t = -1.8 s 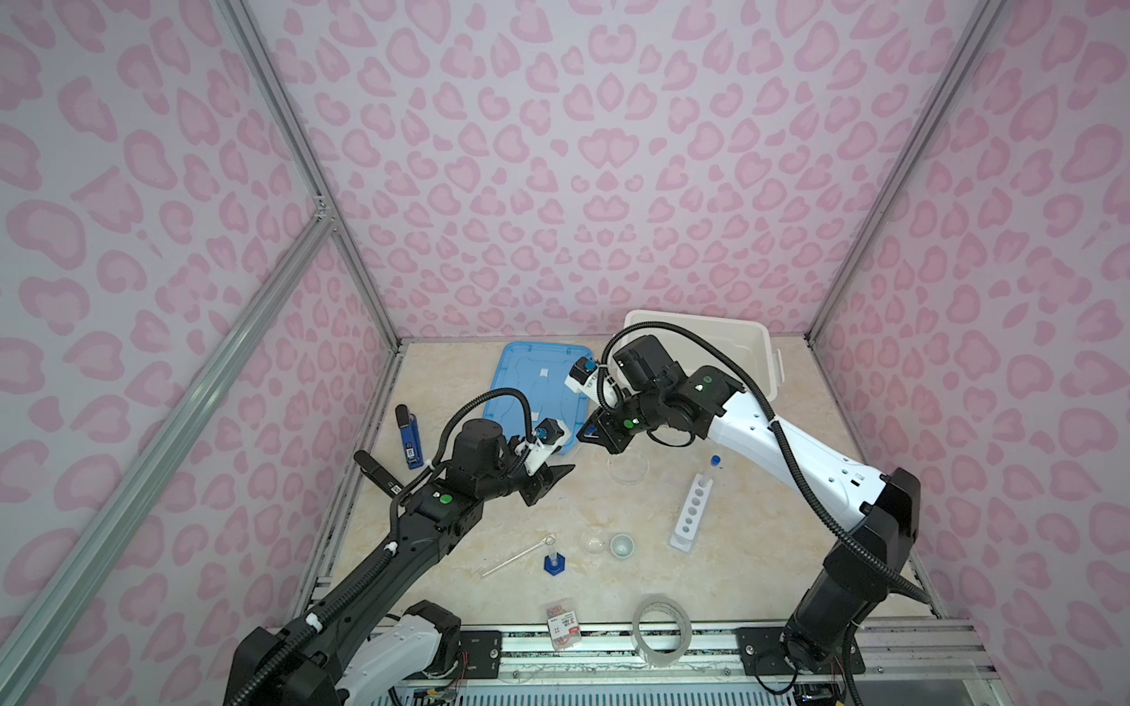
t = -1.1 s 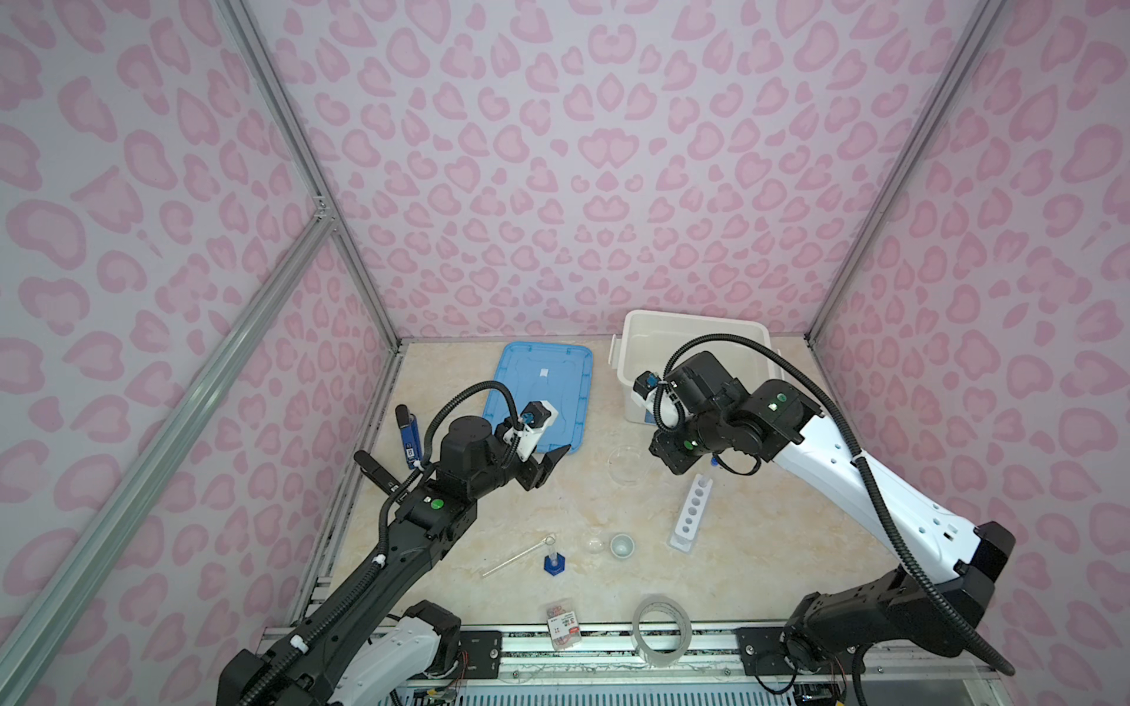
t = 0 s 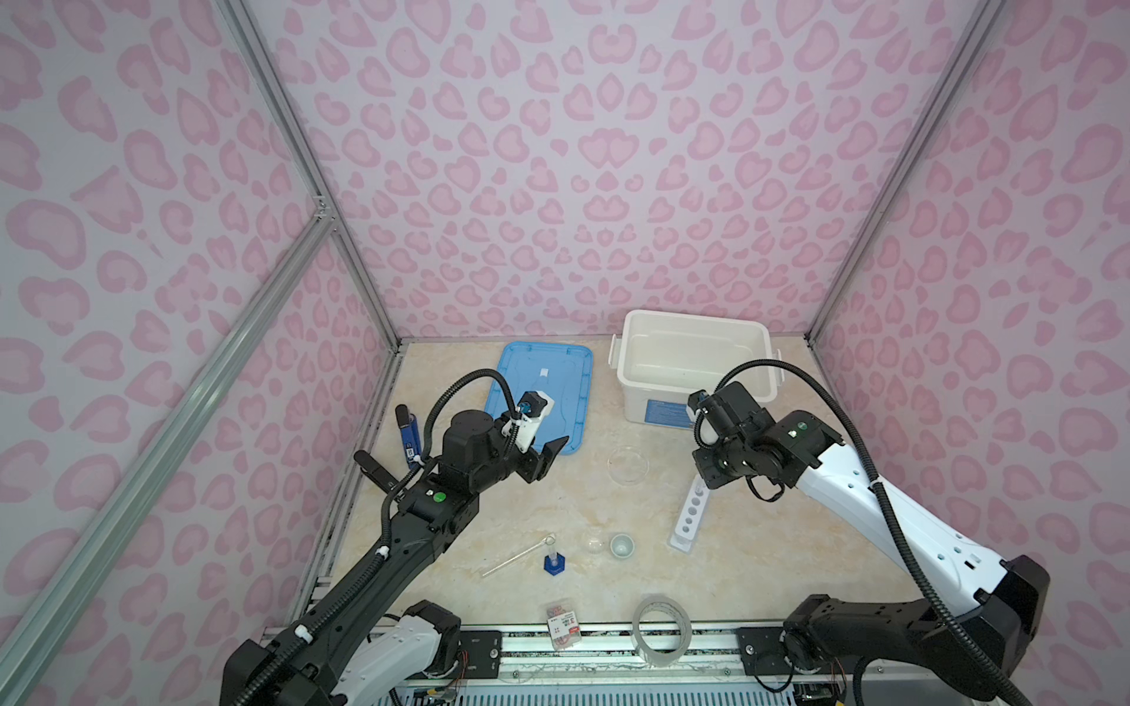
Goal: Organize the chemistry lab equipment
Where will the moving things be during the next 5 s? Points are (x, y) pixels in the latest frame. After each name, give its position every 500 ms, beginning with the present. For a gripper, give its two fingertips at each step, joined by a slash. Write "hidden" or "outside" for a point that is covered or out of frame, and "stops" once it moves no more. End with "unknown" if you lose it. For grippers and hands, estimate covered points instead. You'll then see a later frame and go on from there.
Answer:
robot's left gripper: (542, 416)/(567, 438) (542, 417)/(567, 439) (543, 417)/(568, 439) (544, 418)/(568, 440) (544, 418)/(568, 440) (544, 419)/(568, 441) (540, 445)/(562, 470) (515, 489)/(533, 515) (501, 528)/(516, 555) (502, 538)/(516, 565) (502, 541)/(514, 563)
robot's right gripper: (705, 464)/(710, 462) (705, 467)/(710, 465) (705, 471)/(710, 469) (702, 474)/(707, 471) (698, 474)/(707, 471) (695, 463)/(705, 459) (684, 441)/(695, 436) (659, 426)/(669, 421) stops

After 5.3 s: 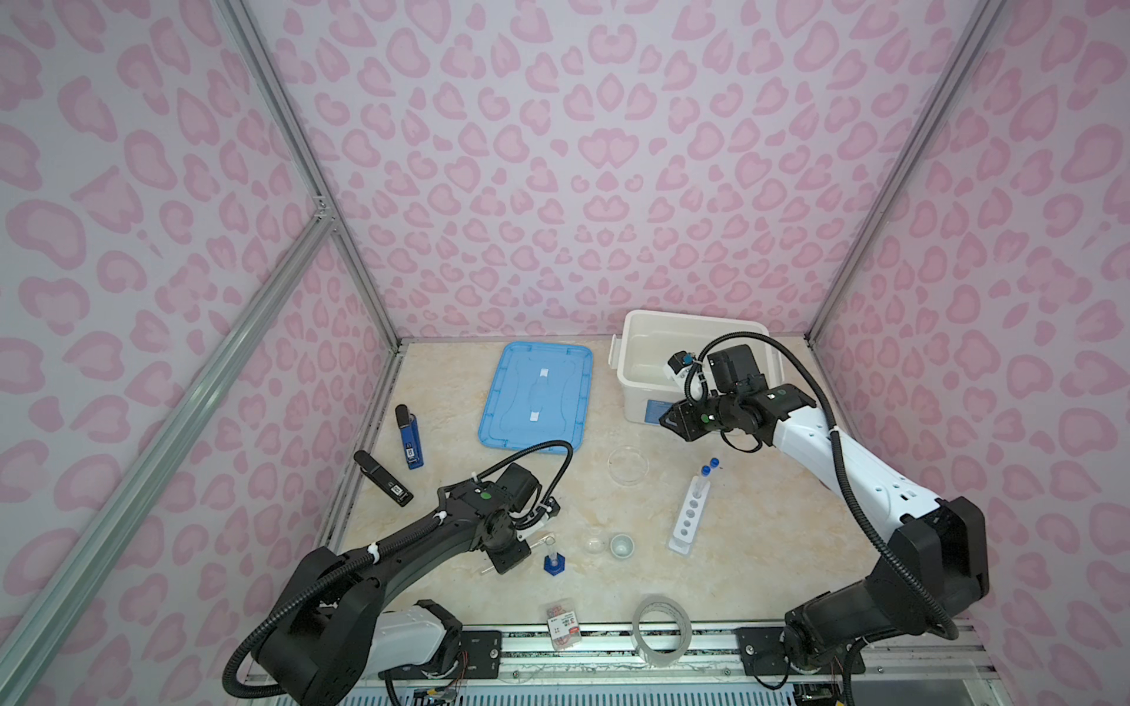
test tube with white stopper: (516, 556) (512, 550) (517, 546) (523, 541) (523, 540) (524, 538) (525, 521) (543, 482) (566, 452) stops
robot's left gripper: (507, 543)/(516, 560) (512, 544)/(517, 553) (520, 539)/(524, 545) (523, 528)/(532, 540) (517, 532)/(525, 543) (523, 532)/(527, 538) (523, 520)/(527, 526) (548, 462)/(552, 468) (565, 451)/(569, 457) stops
robot's right gripper: (661, 421)/(669, 418) (663, 421)/(671, 418) (664, 422)/(672, 418) (664, 421)/(672, 418) (664, 421)/(671, 418) (664, 421)/(671, 418) (658, 422)/(666, 418) (630, 434)/(643, 423) (619, 439)/(632, 426) (593, 441)/(605, 427) (588, 443)/(595, 434)

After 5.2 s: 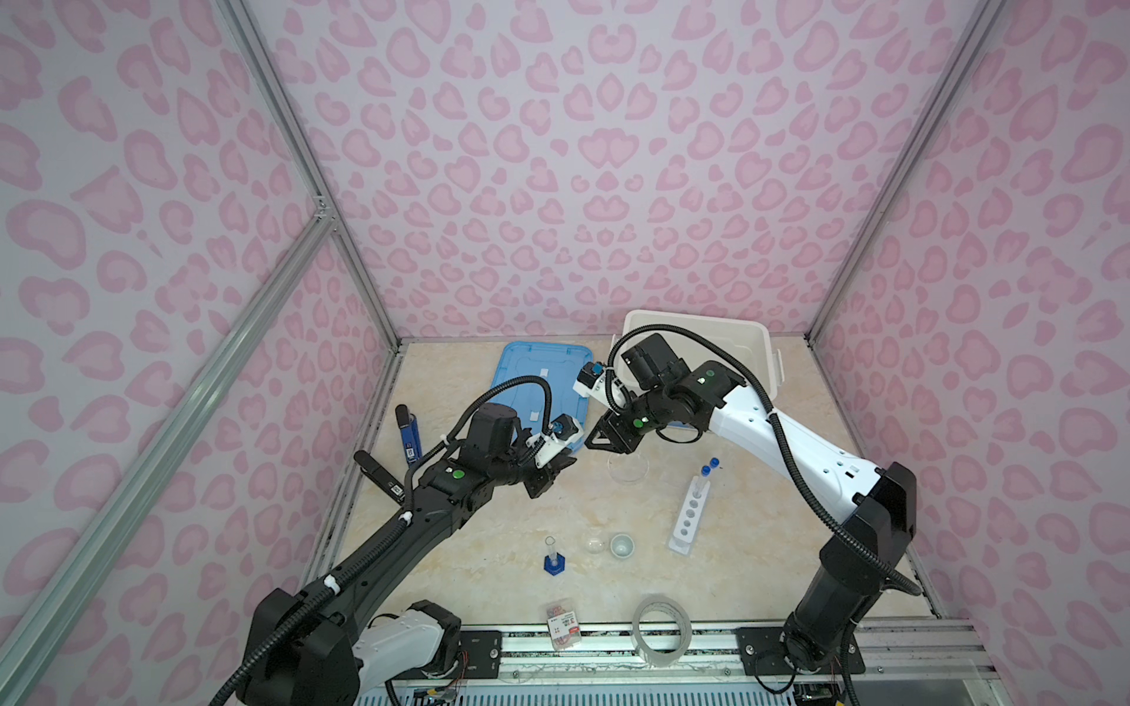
test tube with white stopper: (569, 454) (569, 454) (569, 454) (571, 451) (591, 446) (639, 449) (677, 476) (693, 495) (698, 500) stops
robot's left gripper: (570, 453)/(574, 460) (571, 454)/(575, 461) (571, 455)/(575, 462) (572, 453)/(577, 462) (566, 442)/(580, 468) (559, 431)/(577, 460) stops
robot's right gripper: (587, 445)/(594, 436) (586, 445)/(592, 438) (585, 444)/(588, 440) (587, 441)/(590, 437) (601, 430)/(604, 427) (640, 427)/(644, 424) (678, 457)/(682, 454) (695, 481)/(700, 477) (702, 489)/(707, 486) stops

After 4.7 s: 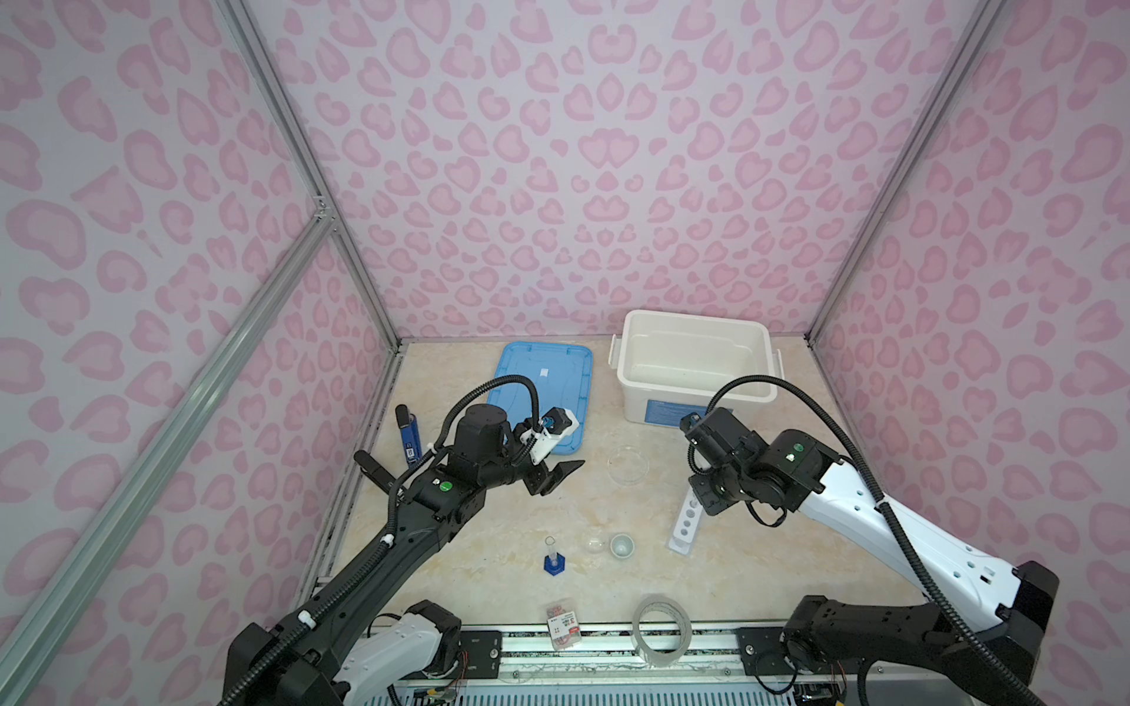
robot's left gripper: (564, 431)/(582, 462) (564, 432)/(583, 462) (565, 432)/(583, 463) (565, 433)/(583, 463) (564, 432)/(582, 462) (564, 432)/(582, 462) (564, 432)/(582, 462) (561, 428)/(580, 459) (531, 404)/(558, 428) (474, 396)/(518, 406) (457, 400)/(507, 408)
robot's right gripper: (705, 486)/(710, 483) (704, 488)/(708, 485) (702, 490)/(707, 488) (699, 491)/(704, 489) (697, 489)/(701, 486) (696, 493)/(706, 487) (693, 489)/(707, 481) (686, 478)/(700, 469) (657, 499)/(672, 482) (609, 534)/(620, 511) (567, 551)/(577, 526)

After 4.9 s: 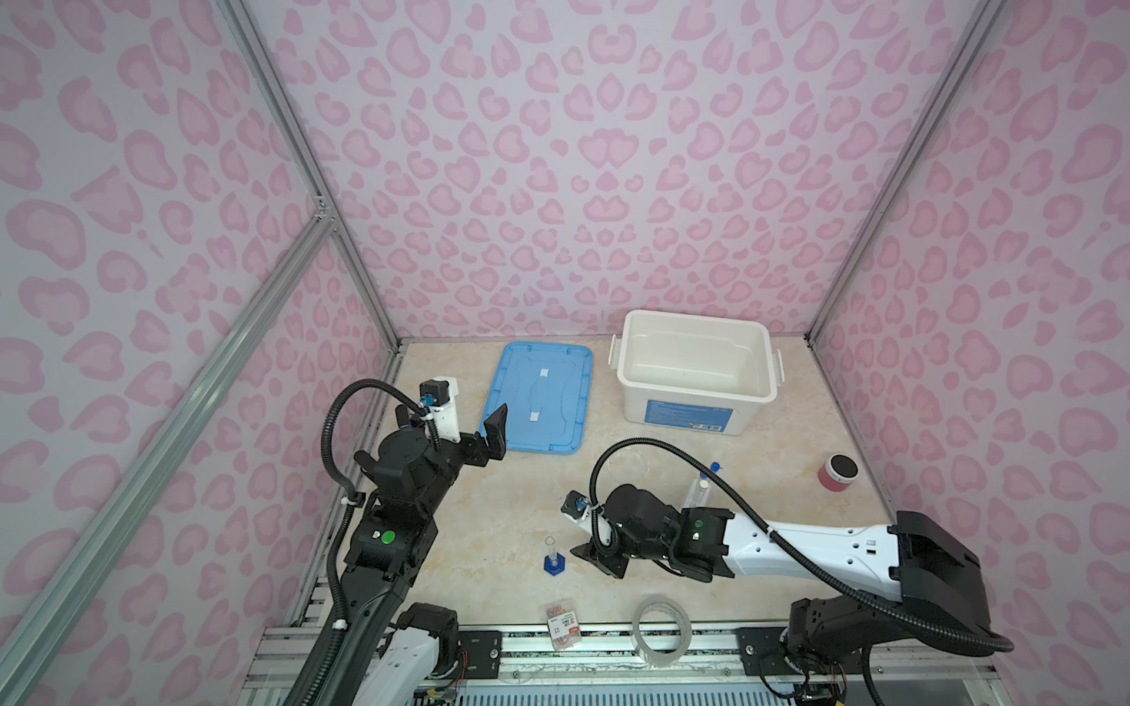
graduated cylinder with blue base: (553, 556) (553, 556) (553, 556) (553, 556) (551, 540) (586, 453) (628, 376) (654, 348) (649, 348) (644, 351) (641, 357)
robot's left gripper: (454, 400)/(504, 406) (473, 410)/(519, 426) (480, 412)/(523, 430) (479, 412)/(523, 431) (479, 412)/(523, 431) (481, 411)/(524, 430) (485, 395)/(525, 411) (487, 396)/(527, 412) stops
robot's right gripper: (574, 550)/(584, 525) (549, 555)/(556, 534) (543, 555)/(547, 539) (541, 548)/(544, 539) (542, 532)/(544, 526) (570, 445)/(573, 440) (630, 350)/(635, 347) (654, 322)/(659, 320) (644, 327)/(648, 324) (640, 332)/(644, 330) (634, 336)/(638, 334)

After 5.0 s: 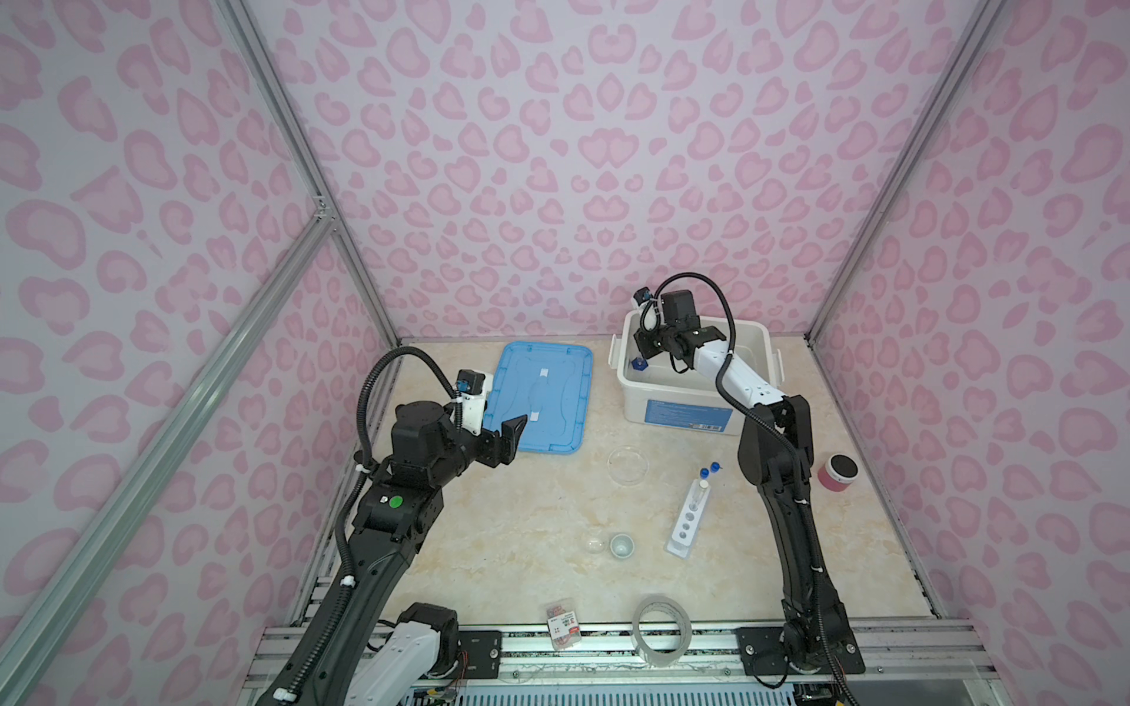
robot's left gripper: (488, 404)/(525, 418) (489, 404)/(526, 417) (489, 403)/(526, 417) (488, 408)/(525, 423) (494, 408)/(530, 426) (510, 407)/(542, 427) (515, 415)/(546, 439) stops
robot's right gripper: (634, 336)/(638, 334) (632, 341)/(636, 339) (631, 340)/(638, 336) (637, 310)/(647, 305) (633, 342)/(645, 334) (634, 421)/(645, 412) (635, 451)/(645, 444) (640, 450)/(649, 445) (637, 455)/(644, 450) stops

